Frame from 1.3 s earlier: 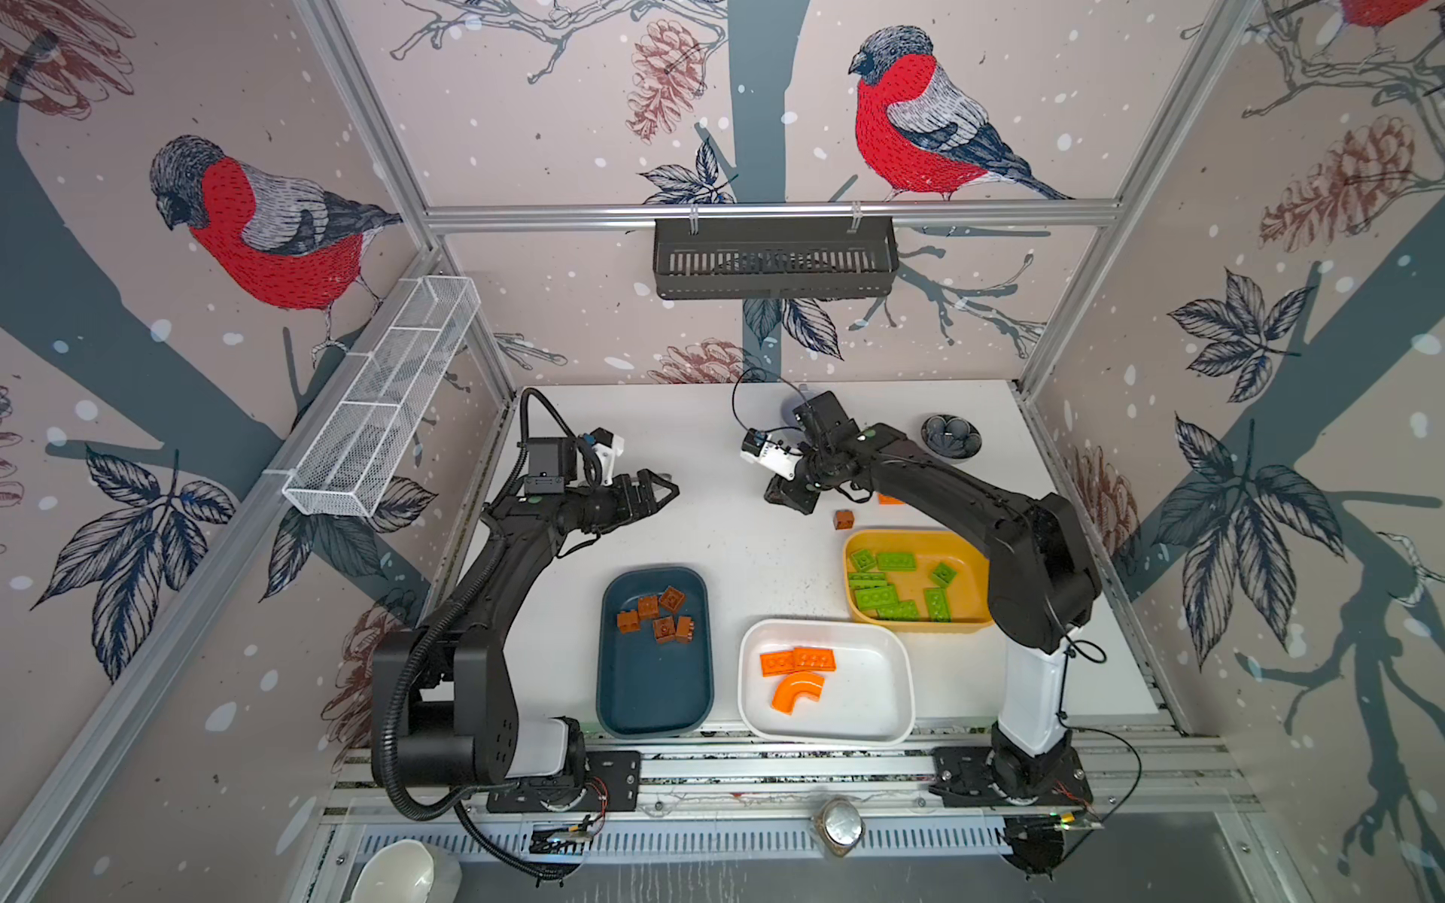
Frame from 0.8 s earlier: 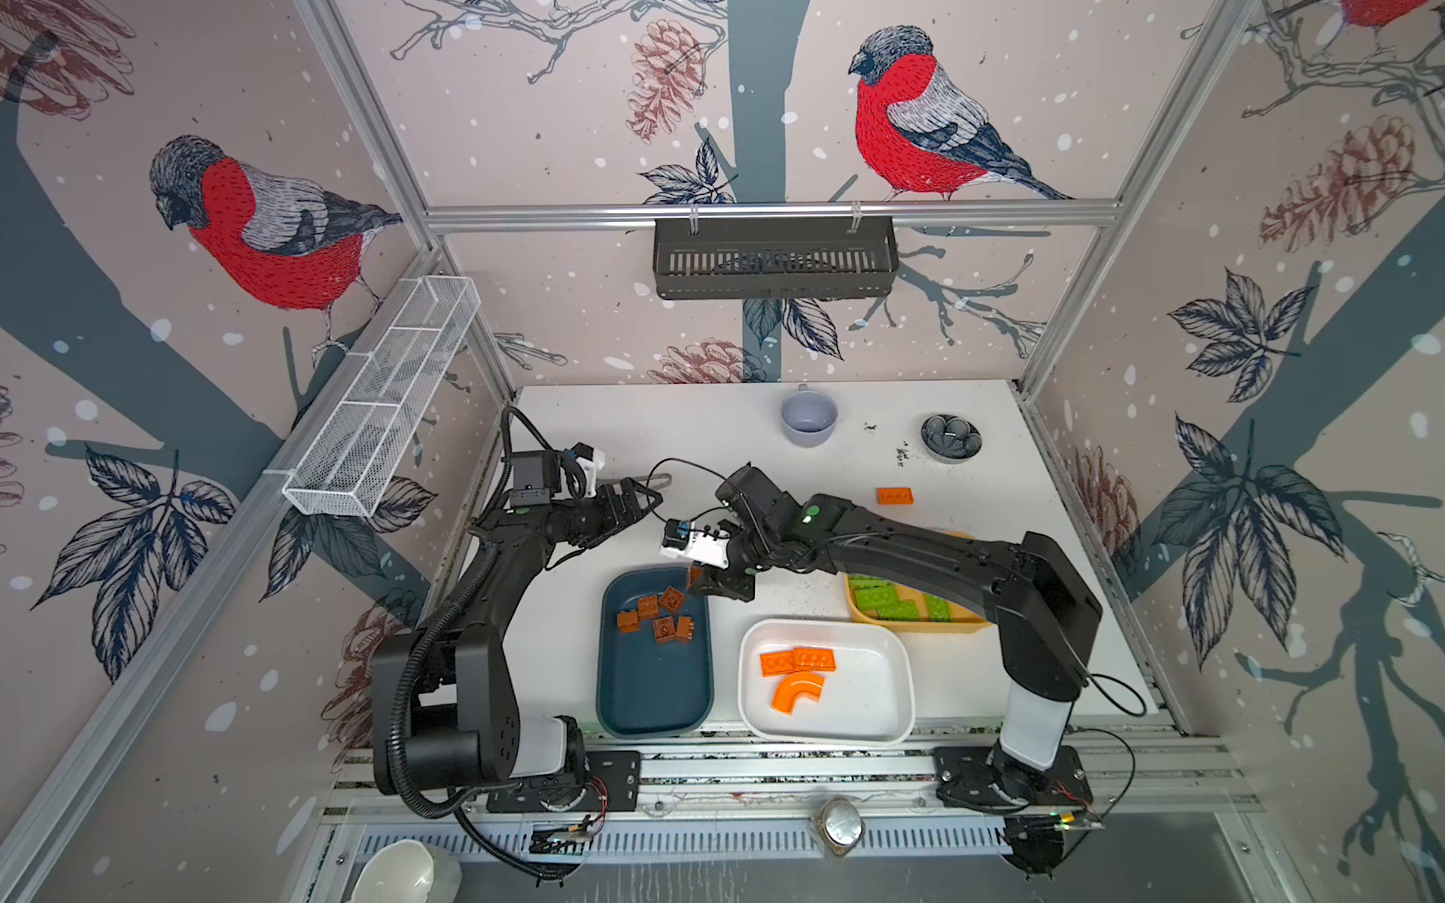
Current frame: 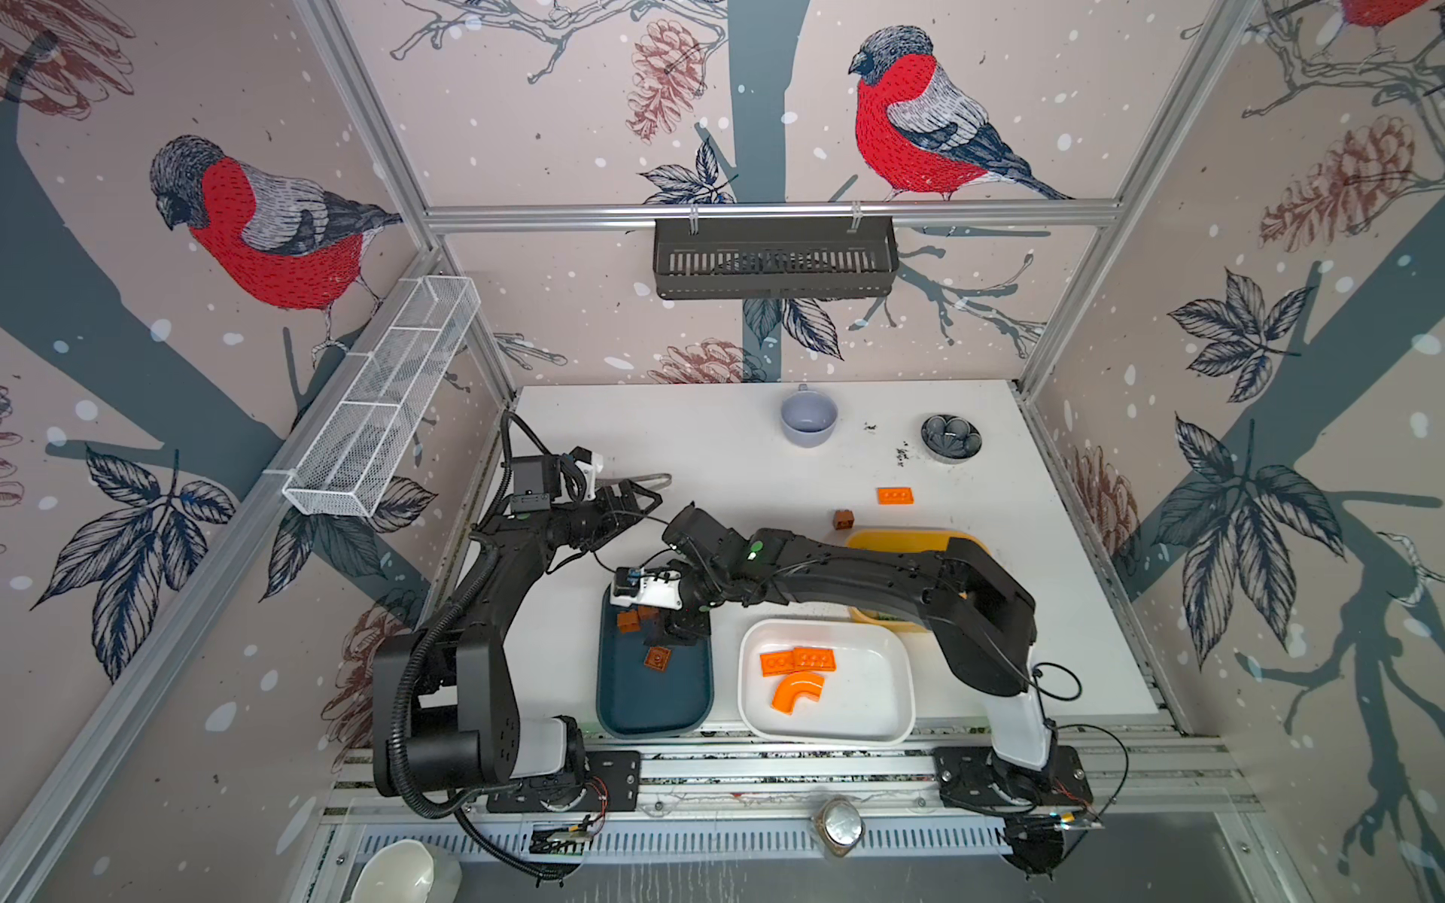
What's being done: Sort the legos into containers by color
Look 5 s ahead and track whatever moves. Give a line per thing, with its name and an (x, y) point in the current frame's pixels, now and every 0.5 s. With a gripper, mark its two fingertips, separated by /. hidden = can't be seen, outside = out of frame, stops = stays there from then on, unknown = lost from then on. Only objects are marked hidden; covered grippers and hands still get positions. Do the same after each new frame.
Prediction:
small brown lego brick: (842, 519) hidden (842, 519) (842, 519) (842, 519) (837, 510) (777, 518) (688, 602) (686, 657) stops
robot's right gripper: (648, 641)/(649, 605) (755, 538)/(770, 508) (829, 503)/(845, 477) (843, 516)/(855, 490) (842, 522)/(851, 500) (834, 512)/(838, 502) (771, 521)/(773, 510) (686, 611)/(684, 598) (684, 633)/(680, 602) (810, 513)/(823, 486) (888, 494)/(907, 470)

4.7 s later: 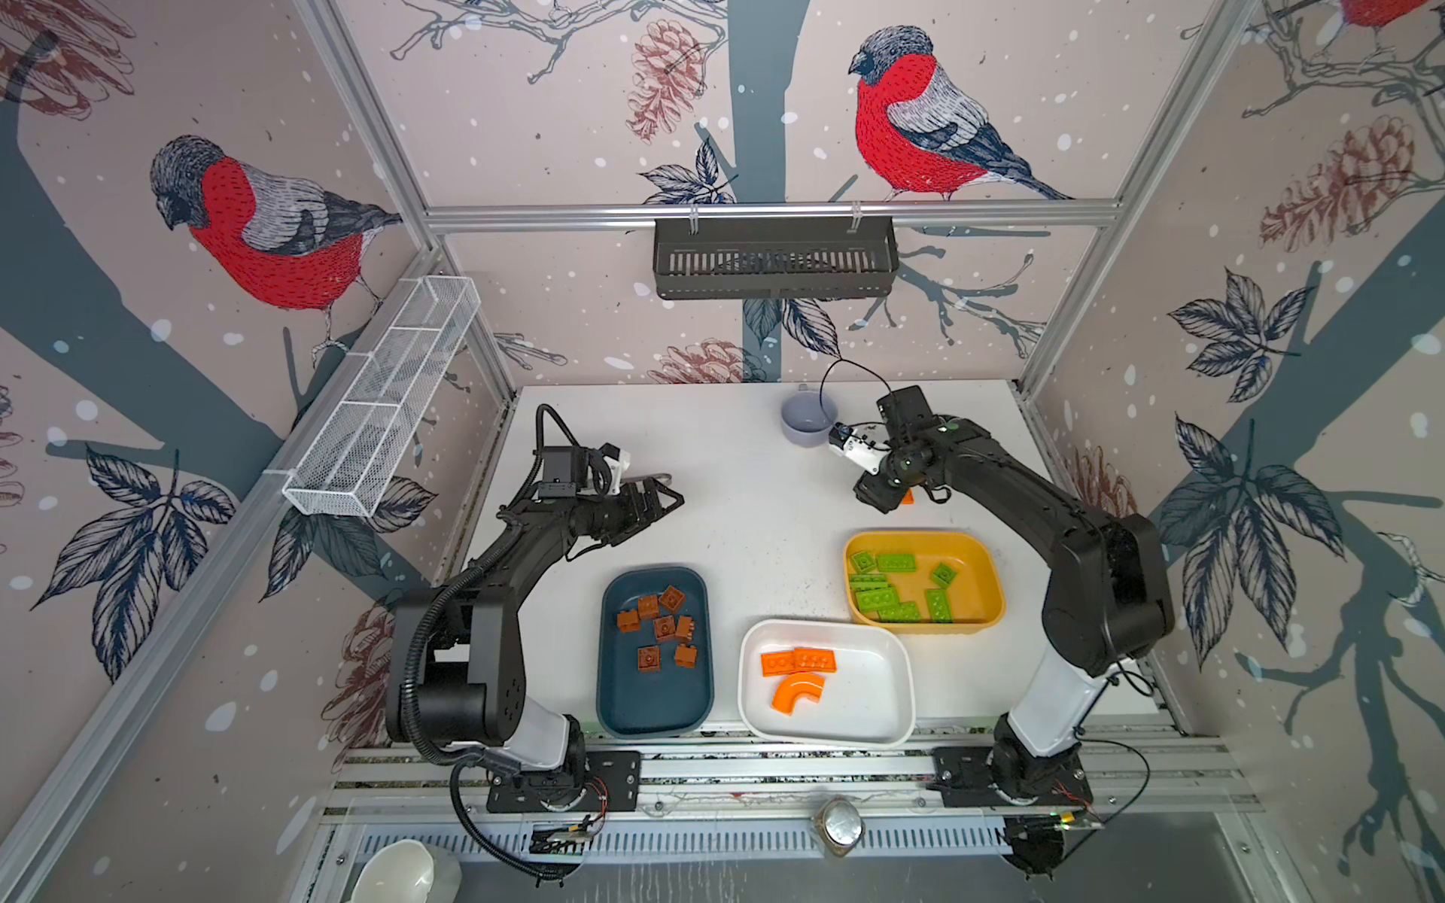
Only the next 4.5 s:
flat orange lego brick: (894, 494) (894, 494) (894, 494) (894, 494) (855, 499) (819, 587) (822, 654) (836, 670) stops
robot's left gripper: (650, 520)/(681, 500) (652, 512)/(683, 493) (652, 512)/(684, 493) (652, 515)/(685, 495) (653, 512)/(686, 493) (673, 501)/(704, 485) (671, 504)/(703, 489) (642, 490)/(684, 478) (553, 500)/(606, 483) (542, 507)/(596, 495)
robot's right gripper: (857, 496)/(875, 471) (894, 498)/(912, 474) (890, 504)/(906, 478) (887, 495)/(893, 485) (851, 479)/(857, 467) (797, 597)/(800, 580) (824, 688)/(825, 668) (834, 588)/(855, 553) (958, 483)/(1015, 488) (982, 498)/(1038, 513)

